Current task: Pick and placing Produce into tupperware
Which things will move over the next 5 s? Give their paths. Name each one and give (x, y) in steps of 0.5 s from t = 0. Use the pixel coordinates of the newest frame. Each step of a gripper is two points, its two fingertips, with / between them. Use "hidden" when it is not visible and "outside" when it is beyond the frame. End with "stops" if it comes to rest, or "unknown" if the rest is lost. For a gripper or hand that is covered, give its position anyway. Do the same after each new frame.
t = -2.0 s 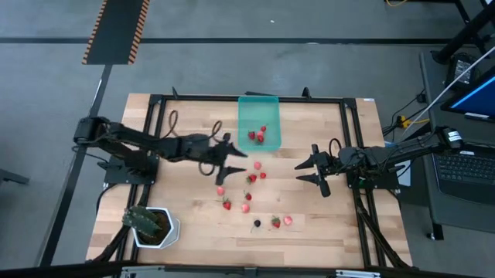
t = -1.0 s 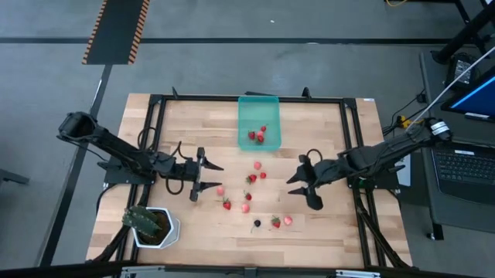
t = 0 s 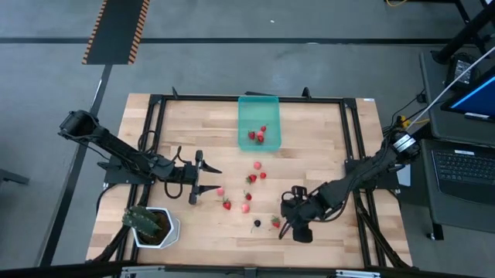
pink cherry: hidden hidden hidden hidden hidden hidden hidden (278, 196) (284, 192) (285, 179) (280, 166)
red strawberry with green leaves: (276, 222) (276, 222) (276, 222) (276, 222) (276, 223) (274, 226) (271, 230) stops
robot's left gripper: (223, 173)/(221, 187) (223, 174)/(221, 187) (223, 174)/(221, 187) (223, 174)/(221, 187) (222, 174)/(221, 187) (222, 174)/(221, 187) (222, 175)/(221, 187) (222, 175)/(221, 187) (222, 175)/(221, 187) (225, 164)/(225, 176) (232, 161)/(233, 172)
robot's right gripper: (290, 223)/(290, 213) (290, 225)/(290, 216) (288, 227)/(288, 218) (287, 227)/(288, 218) (287, 225)/(287, 221) (283, 225)/(284, 221) (279, 212)/(279, 208) (277, 201)/(277, 197) (282, 195)/(282, 191) (282, 180)/(282, 176) (278, 170)/(278, 166)

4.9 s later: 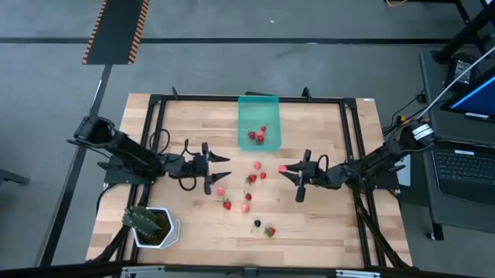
pink cherry: (282, 169) (270, 154) (264, 141) (265, 133) (269, 131) (270, 131) (266, 131) (255, 139) (250, 144) stops
robot's left gripper: (231, 160)/(232, 172) (232, 160)/(233, 172) (232, 160)/(233, 171) (232, 160)/(233, 172) (232, 160)/(233, 172) (232, 160)/(233, 172) (232, 160)/(233, 172) (232, 160)/(233, 172) (232, 161)/(233, 172) (231, 168)/(231, 179) (228, 171)/(228, 183)
robot's right gripper: (279, 171)/(280, 168) (267, 158)/(268, 154) (259, 139)/(260, 136) (260, 129)/(262, 127) (267, 133)/(269, 131) (266, 138)/(268, 136) (263, 137)/(265, 133) (255, 136)/(259, 129) (256, 139)/(258, 132) (266, 160)/(268, 150) (278, 182)/(277, 172)

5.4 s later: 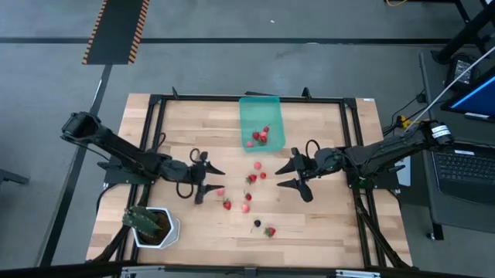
pink cherry: (220, 191) (220, 191) (220, 191) hidden hidden hidden hidden hidden hidden hidden (220, 173)
robot's left gripper: (225, 175)/(225, 187) (221, 178)/(220, 189) (219, 187)/(217, 197) (218, 188)/(217, 198) (221, 186)/(220, 196) (223, 186)/(222, 197) (222, 187)/(221, 197) (221, 190)/(221, 194) (220, 186)/(219, 190) (222, 173)/(223, 177) (224, 172)/(224, 176)

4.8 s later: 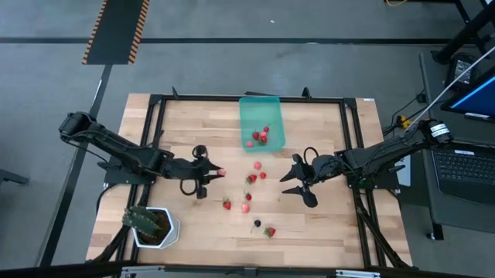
pink cherry: (221, 172) (218, 175) (216, 172) (221, 161) (233, 153) (244, 143) (254, 135) (256, 133) (252, 132) hidden hidden
robot's left gripper: (224, 171)/(224, 175) (222, 175)/(222, 179) (220, 170)/(220, 174) (221, 161)/(221, 165) (234, 152)/(235, 156) (253, 143)/(254, 146) (254, 132)/(255, 136) (258, 131)/(259, 135) (252, 131)/(253, 134) (251, 129)/(253, 135) (256, 138)/(257, 144)

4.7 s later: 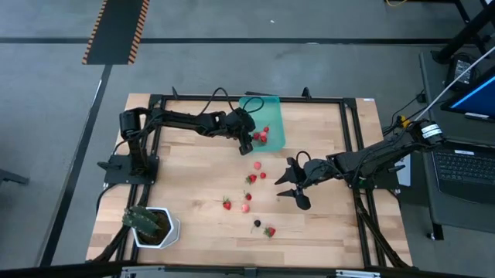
robot's left gripper: (253, 132)/(255, 139) (256, 143)/(257, 150) (239, 158)/(237, 166) (228, 172)/(226, 180) (225, 173)/(224, 179) (218, 170)/(217, 174) (212, 174)/(211, 176) stops
robot's right gripper: (277, 195)/(275, 185) (278, 194)/(275, 184) (281, 192)/(278, 182) (280, 192)/(277, 181) (286, 199)/(283, 189) (282, 210)/(281, 199) (278, 221)/(277, 209) (275, 232)/(274, 221) (275, 237)/(274, 225) stops

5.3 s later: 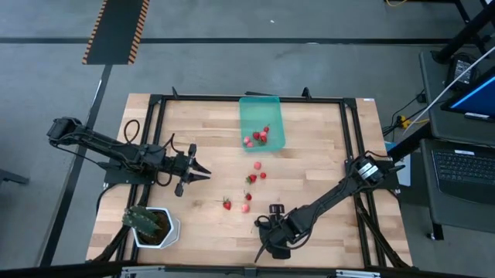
red strawberry with green leaves: hidden hidden hidden hidden hidden (265, 199) (268, 194) (274, 184) (278, 172) (281, 156) (275, 151)
robot's right gripper: (271, 238)/(271, 227) (271, 235)/(270, 228) (270, 235)/(270, 227) (262, 225)/(263, 217) (255, 214)/(255, 206) (259, 206)/(259, 198) (267, 200)/(266, 192) (276, 195)/(275, 188) (273, 176)/(275, 169) (278, 159)/(281, 154) (267, 151)/(270, 145)

